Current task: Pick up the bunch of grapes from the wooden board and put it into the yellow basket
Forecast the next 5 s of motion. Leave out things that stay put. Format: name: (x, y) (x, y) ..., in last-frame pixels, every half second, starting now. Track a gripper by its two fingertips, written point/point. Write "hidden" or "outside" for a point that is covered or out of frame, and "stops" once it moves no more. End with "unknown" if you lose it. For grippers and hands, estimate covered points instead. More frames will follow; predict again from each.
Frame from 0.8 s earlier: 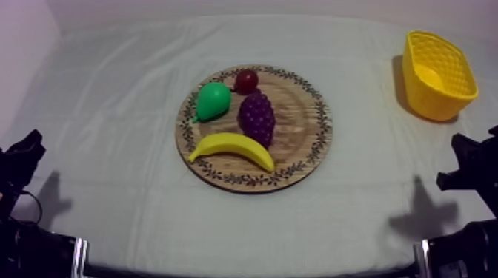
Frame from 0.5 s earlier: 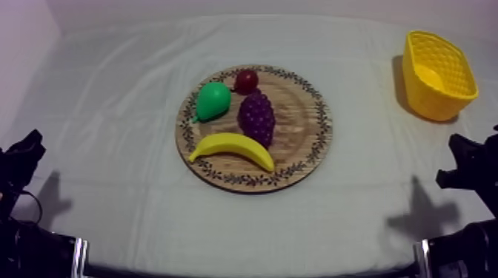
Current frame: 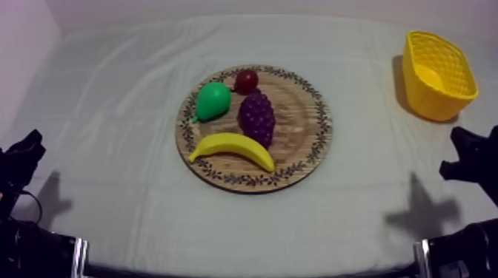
purple bunch of grapes: (257, 119) (257, 119) (257, 119) (257, 119) (257, 119) (257, 119) (257, 119) (257, 119) (256, 118) (261, 111) (318, 68)
right gripper: (451, 134)/(456, 127) (463, 68)/(467, 60) (417, 43)/(421, 39) (371, 19)/(375, 19) (323, 22)/(330, 24) (272, 60)/(309, 63) (253, 84)/(302, 87) (239, 114)/(286, 114) (236, 122)/(279, 122) (244, 116)/(281, 117) (300, 66)/(336, 72)

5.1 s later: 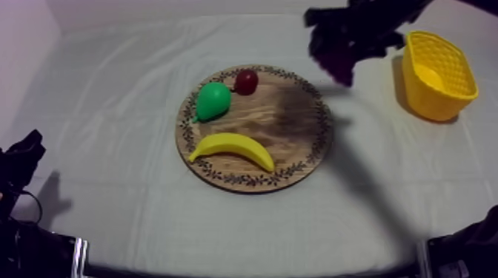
purple bunch of grapes: (332, 58) (432, 2) (455, 19) (446, 47) (436, 76) (431, 86) stops
right gripper: (313, 54)/(349, 61) (416, 0)/(450, 5) (440, 15)/(470, 29) (444, 14)/(475, 31) (448, 14)/(479, 34) (461, 14)/(479, 27) (471, 32)/(479, 35) (475, 61)/(480, 55) (467, 92)/(471, 84) (450, 124)/(455, 117) (440, 144)/(445, 137)

